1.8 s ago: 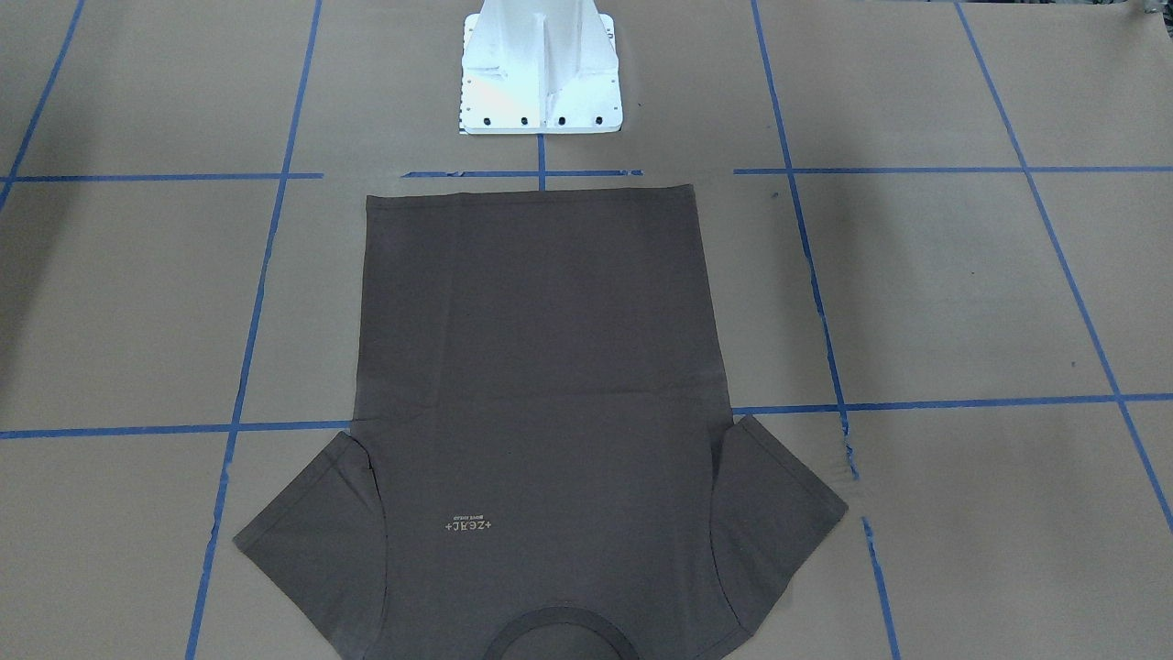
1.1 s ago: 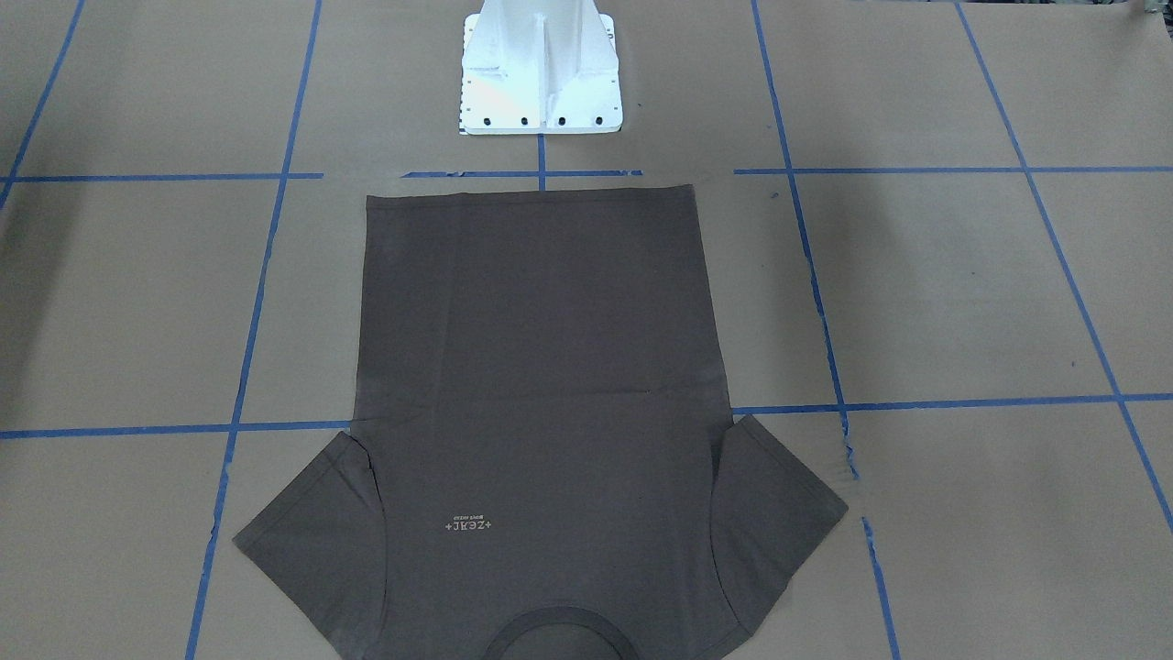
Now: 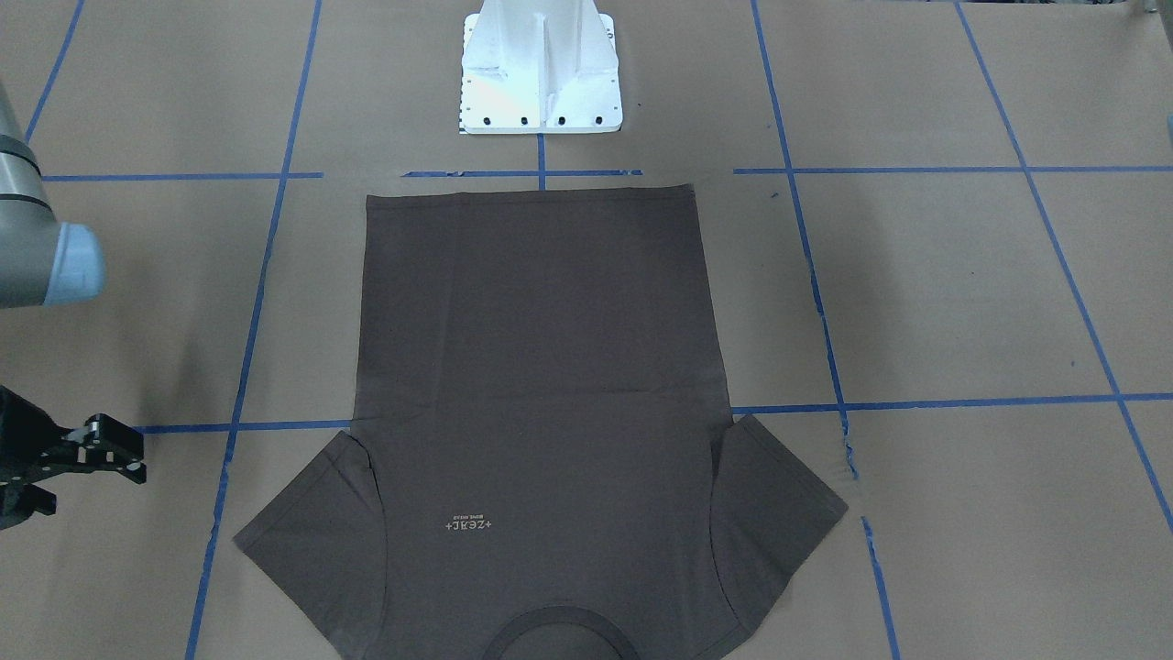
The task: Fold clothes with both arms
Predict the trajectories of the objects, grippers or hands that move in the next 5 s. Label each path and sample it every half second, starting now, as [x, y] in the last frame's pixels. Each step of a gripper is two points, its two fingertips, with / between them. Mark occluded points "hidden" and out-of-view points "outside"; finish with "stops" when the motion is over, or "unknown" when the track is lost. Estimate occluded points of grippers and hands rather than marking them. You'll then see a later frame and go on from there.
robot's left gripper: outside outside outside outside outside outside outside outside outside [1131, 421]/[1049, 406] [955, 455]/[884, 456]
robot's right gripper: [135, 476]/[51, 505] [237, 511]/[158, 532] [272, 533]/[196, 554] [278, 531]/[210, 549] [273, 530]/[226, 543] [259, 539]/[258, 540] [313, 545]/[311, 545] [439, 523]/[437, 524] [476, 505]/[450, 515] [490, 460]/[414, 474] [408, 414]/[329, 432]

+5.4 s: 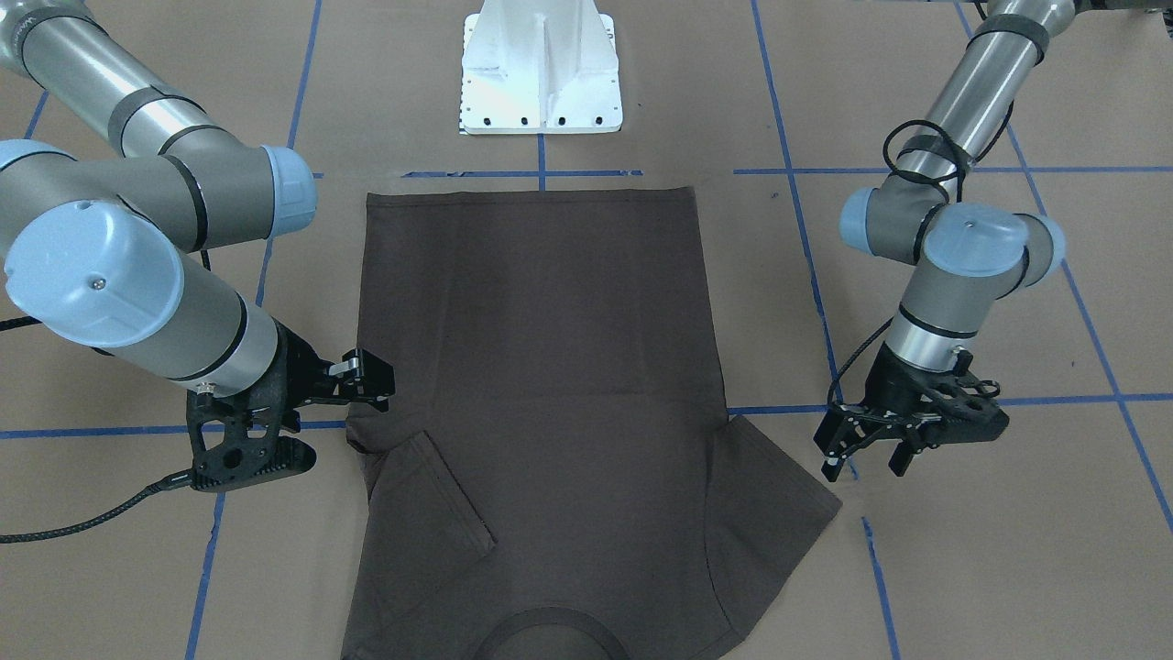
robot's left gripper: [892, 474]/[830, 478] [860, 488]/[797, 493] [865, 497]/[804, 505] [861, 502]/[802, 510] [851, 507]/[804, 513] [830, 513]/[819, 515] [813, 511]/[811, 511] [740, 500]/[738, 501] [658, 516]/[656, 517] [631, 516]/[629, 516] [624, 521]/[621, 521]
robot's right gripper: [381, 404]/[301, 424] [370, 404]/[290, 422] [370, 405]/[291, 423] [370, 405]/[291, 423] [370, 406]/[290, 424] [366, 406]/[287, 424] [365, 406]/[286, 424] [364, 403]/[285, 421] [341, 389]/[262, 408] stops

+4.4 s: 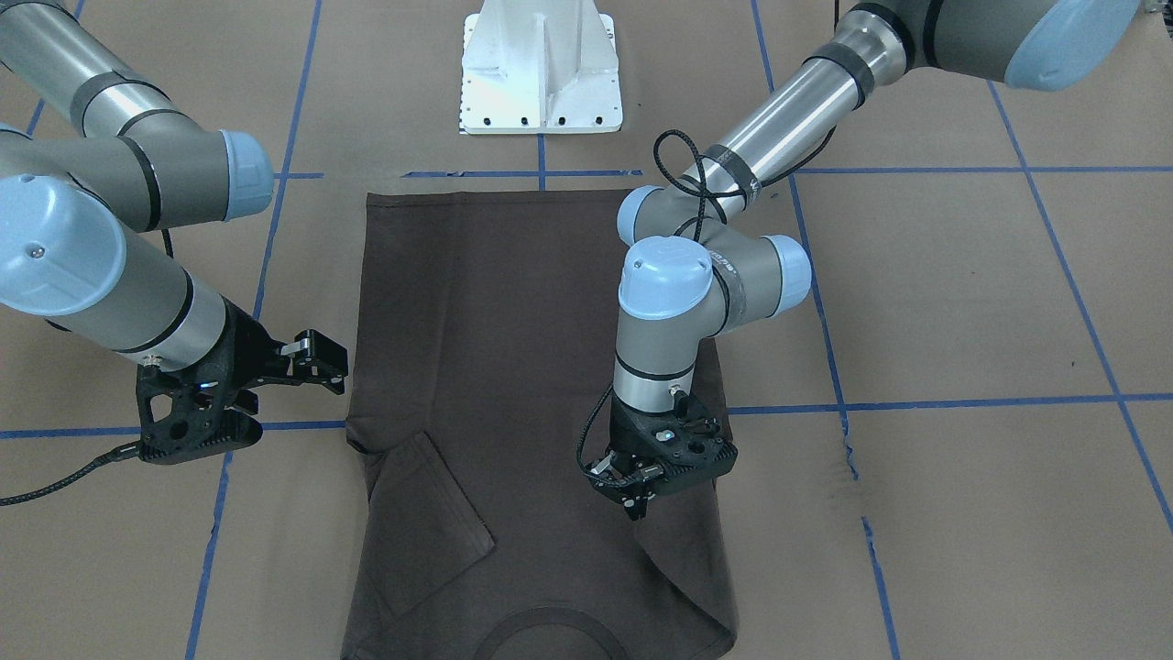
robot's left gripper: [636, 515]/[635, 516] [624, 520]/[622, 521] [632, 507]/[599, 516] [682, 425]/[615, 428] [755, 332]/[687, 325] [779, 283]/[709, 274] [774, 280]/[703, 270] stops
robot's right gripper: [338, 387]/[260, 406] [336, 387]/[257, 406] [337, 385]/[259, 403] [332, 335]/[259, 350] [359, 267]/[294, 269] [404, 225]/[348, 223] [406, 211]/[352, 209] [401, 209]/[352, 207] [394, 207]/[371, 206] [388, 200]/[386, 200] [391, 194]/[389, 194]

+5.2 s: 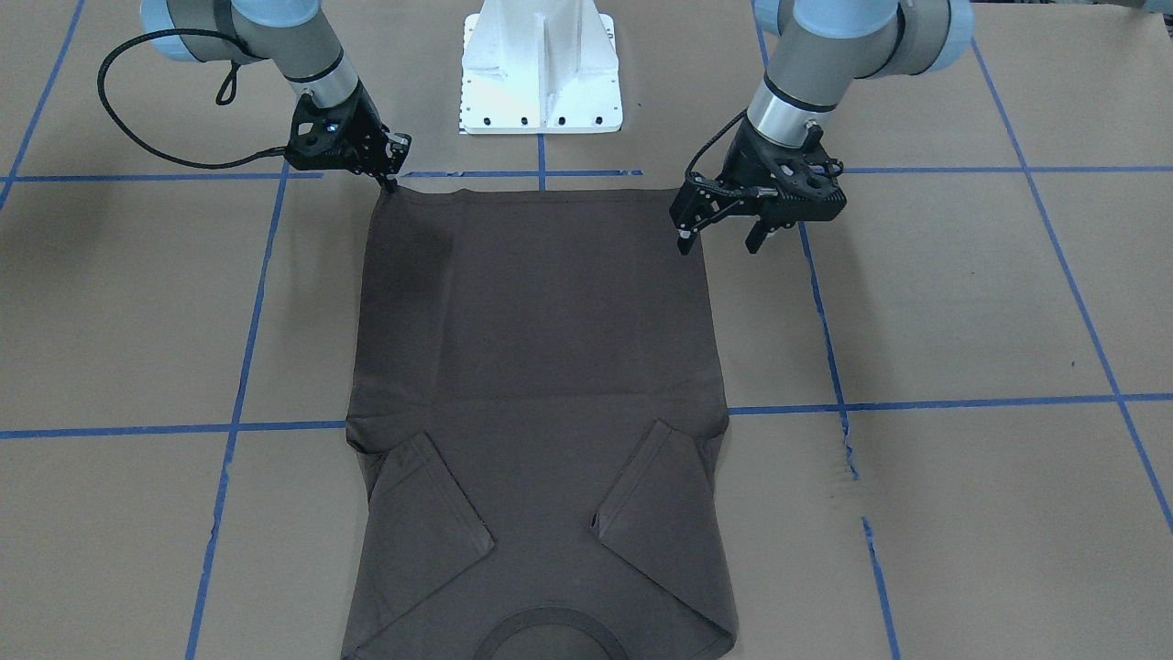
dark brown T-shirt: [539, 444] [539, 444] [539, 444] [539, 442] [540, 441] [541, 438] [541, 431] [540, 380] [539, 333] [540, 336] [542, 371]
robot's left gripper: [745, 251]/[682, 251] [704, 196]/[655, 209] [705, 182]/[658, 199] [706, 184]/[662, 201] [699, 190]/[668, 202] [686, 197]/[679, 200] [679, 189]/[678, 189] [678, 133]/[676, 133] [672, 72]/[670, 72] [676, 82]/[674, 82] [715, 184]/[713, 185]
robot's right gripper: [394, 190]/[392, 190] [398, 184]/[396, 184] [400, 182]/[399, 182] [400, 183]/[398, 183] [399, 184]/[397, 184] [398, 185]/[396, 185] [391, 184]/[390, 185] [367, 136]/[366, 136] [361, 83]/[360, 83] [370, 119]/[368, 119] [349, 221]/[347, 222]

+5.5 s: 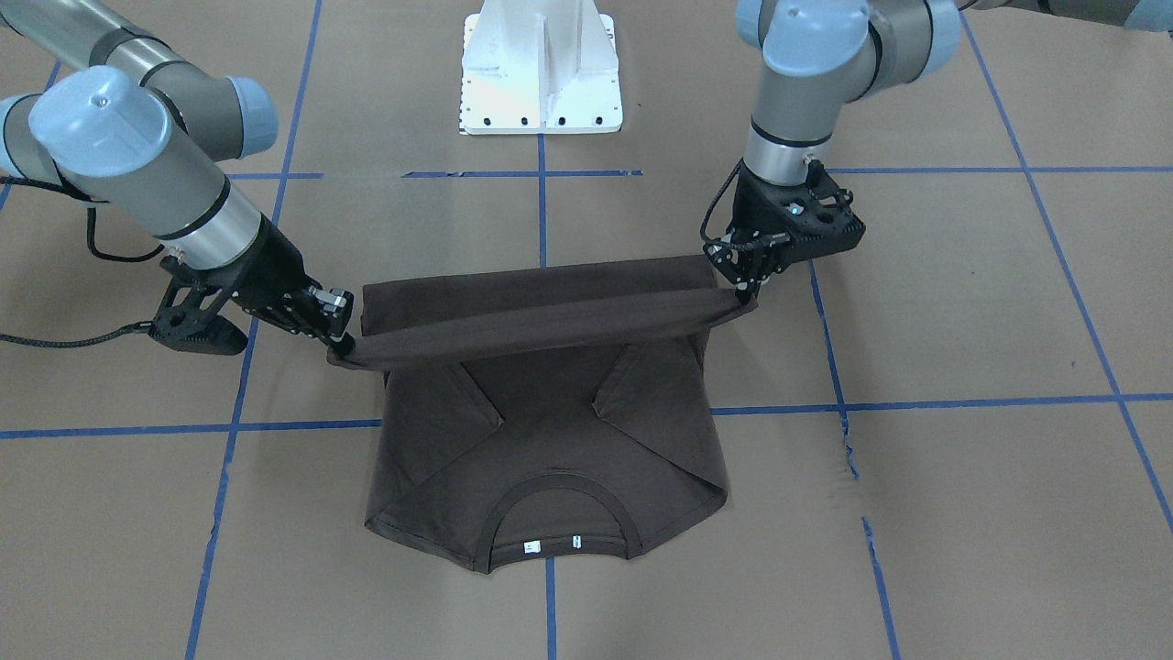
dark brown T-shirt: [544, 407] [544, 415] [544, 422] [544, 422] [544, 422] [544, 422] [544, 422] [544, 422] [544, 422] [530, 402] [510, 375]
robot's left gripper: [746, 302]/[743, 303] [750, 408]/[748, 408] [754, 460]/[752, 460] [745, 467]/[743, 468] [742, 466]/[727, 471] [759, 457]/[701, 473] [764, 450]/[700, 468] [766, 437]/[701, 455] stops
robot's right gripper: [347, 350]/[345, 350] [348, 443]/[346, 442] [346, 486]/[344, 485] [351, 494]/[349, 493] [356, 494]/[352, 493] [373, 483]/[315, 477] [400, 403]/[338, 398] [401, 330]/[344, 328] [395, 328]/[359, 327] [379, 332]/[372, 331] [377, 292]/[376, 292]

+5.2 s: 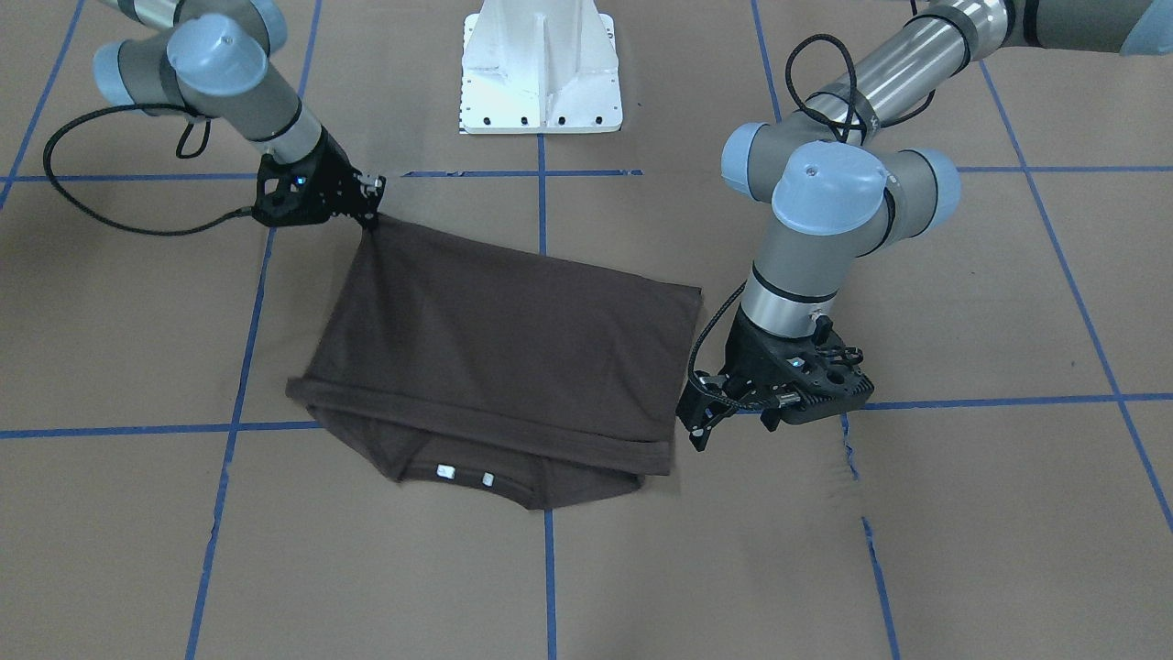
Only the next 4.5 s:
dark brown T-shirt: [500, 363] [464, 295] [431, 233] [431, 233] [431, 233] [431, 233] [440, 239] [452, 246] [473, 267] [510, 312]
robot's left gripper: [765, 430]/[699, 447] [770, 424]/[705, 441] [749, 382]/[684, 393] [678, 260]/[624, 274] [635, 205]/[592, 223] [632, 213]/[595, 230] [621, 223]/[606, 231] [619, 235]/[619, 236] [656, 294]/[656, 295] [669, 415]/[668, 415]
robot's right gripper: [373, 220]/[373, 220] [371, 84]/[371, 84] [384, 78]/[349, 78] [411, 117]/[361, 120] [417, 139]/[368, 144] stops

